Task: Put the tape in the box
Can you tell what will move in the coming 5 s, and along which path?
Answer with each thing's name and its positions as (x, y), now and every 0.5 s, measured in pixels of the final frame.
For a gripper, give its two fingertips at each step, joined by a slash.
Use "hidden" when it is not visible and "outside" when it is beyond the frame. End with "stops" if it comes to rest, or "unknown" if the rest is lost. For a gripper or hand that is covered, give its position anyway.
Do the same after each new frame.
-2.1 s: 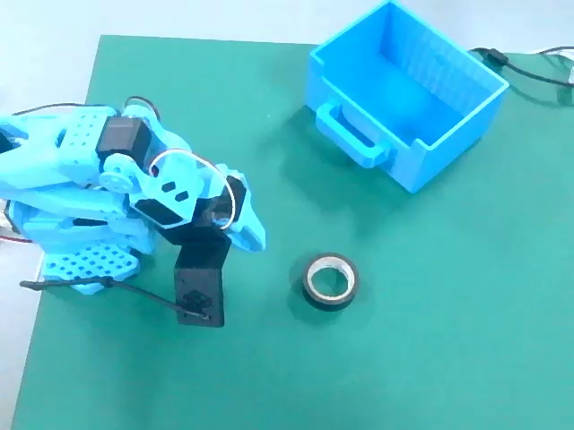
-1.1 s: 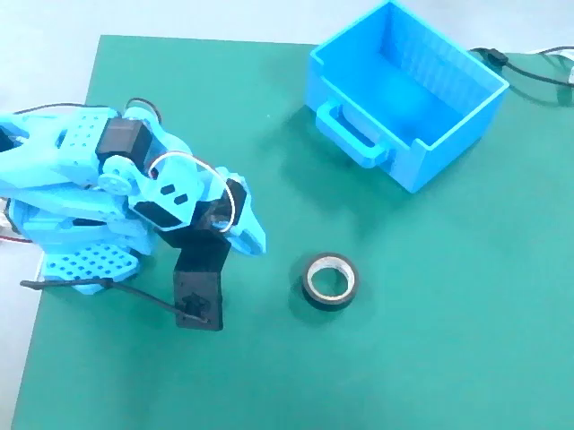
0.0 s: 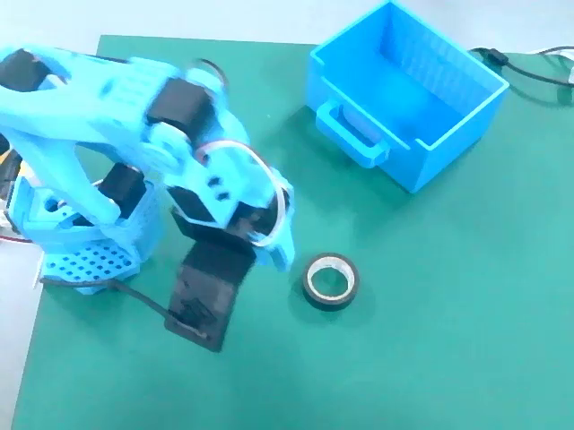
black tape roll: (330, 281) (330, 281) (330, 281) (330, 281) (330, 281) (330, 281) (317, 280) (309, 279) (330, 259) (383, 174) (413, 92)
gripper: (274, 268)/(283, 270) (268, 247)/(299, 251) (275, 264)/(310, 271) (285, 268)/(319, 272) (283, 279)/(315, 284) (284, 280)/(316, 286) (284, 280)/(294, 282) (284, 280)/(286, 280) (298, 272)/(300, 273) (358, 182)/(360, 182) (391, 100)/(394, 99)

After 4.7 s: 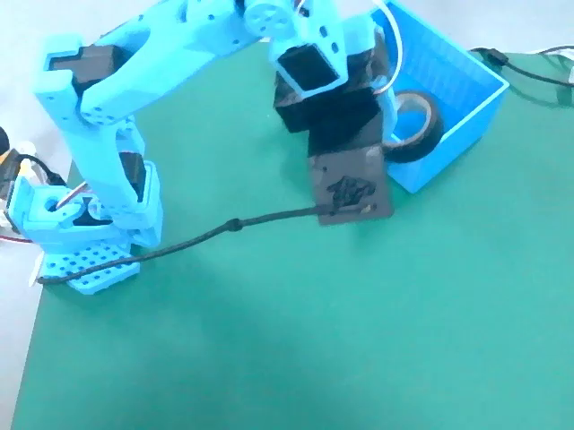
black tape roll: (408, 126) (417, 70) (423, 48) (424, 62) (416, 58) (411, 87) (407, 109) hidden hidden (407, 109) (407, 109)
gripper: (381, 139)/(383, 138) (398, 81)/(400, 80) (409, 59)/(411, 58) (411, 72)/(412, 71) (405, 73)/(407, 72) (405, 75)/(434, 54) (410, 82)/(441, 61) (410, 84)/(445, 63) (397, 103)/(439, 84) (326, 171)/(362, 157) (306, 242)/(326, 239)

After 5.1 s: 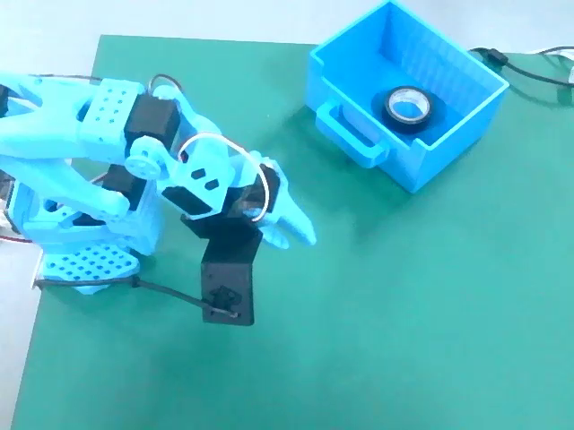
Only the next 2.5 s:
gripper: (297, 245)/(312, 243) (280, 255)/(280, 255) (275, 260)/(275, 260) stops

